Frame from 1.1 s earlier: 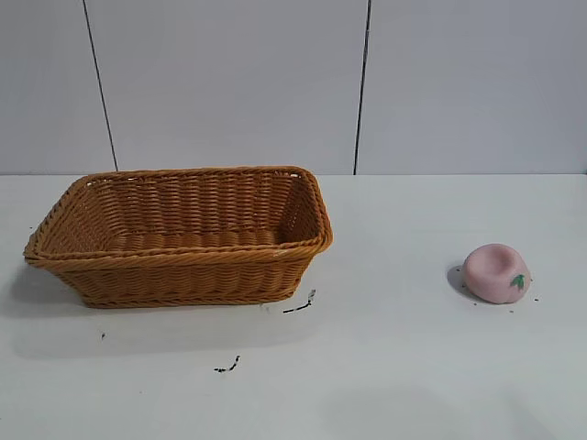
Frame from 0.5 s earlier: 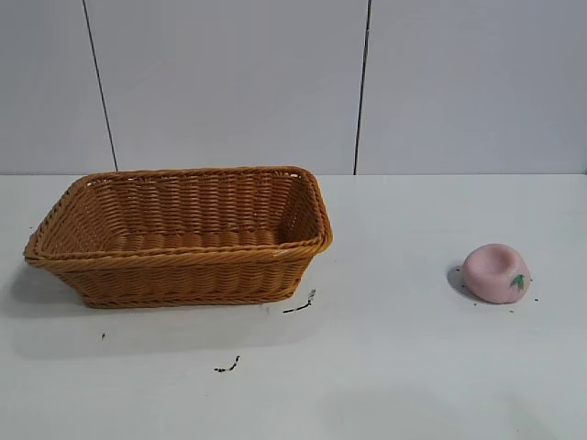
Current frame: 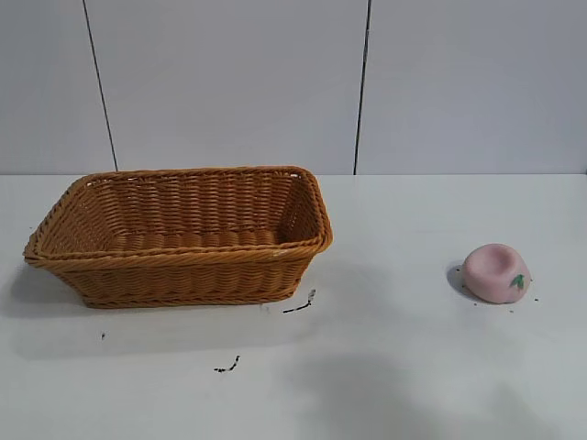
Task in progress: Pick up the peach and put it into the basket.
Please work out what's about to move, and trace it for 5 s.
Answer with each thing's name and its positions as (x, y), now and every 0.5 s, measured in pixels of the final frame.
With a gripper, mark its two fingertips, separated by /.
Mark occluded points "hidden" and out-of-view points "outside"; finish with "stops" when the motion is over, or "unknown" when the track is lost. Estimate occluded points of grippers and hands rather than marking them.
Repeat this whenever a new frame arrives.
pink peach: (496, 273) (496, 273) (496, 273) (496, 271) (496, 226) (478, 108) (325, 72) (209, 178) (212, 228) (207, 240) (207, 240)
black robot gripper: outside (549, 168)/(583, 163) (471, 220)/(562, 217) (465, 276)/(531, 271) (489, 236)/(511, 223) (472, 116)/(495, 103) (320, 83)/(342, 69) (204, 190)/(224, 174) (186, 248)/(231, 234) (170, 181)/(250, 160) (297, 101)/(376, 95)

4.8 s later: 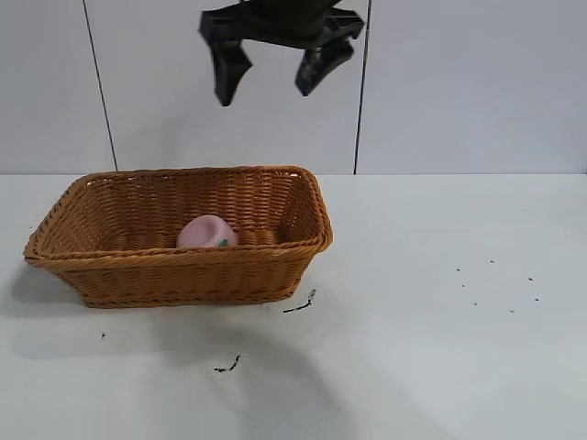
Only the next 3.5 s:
black robot gripper: (225, 105)/(305, 95) (405, 95)/(483, 95) (465, 106)/(547, 109) (544, 118)/(580, 119) outside outside outside outside

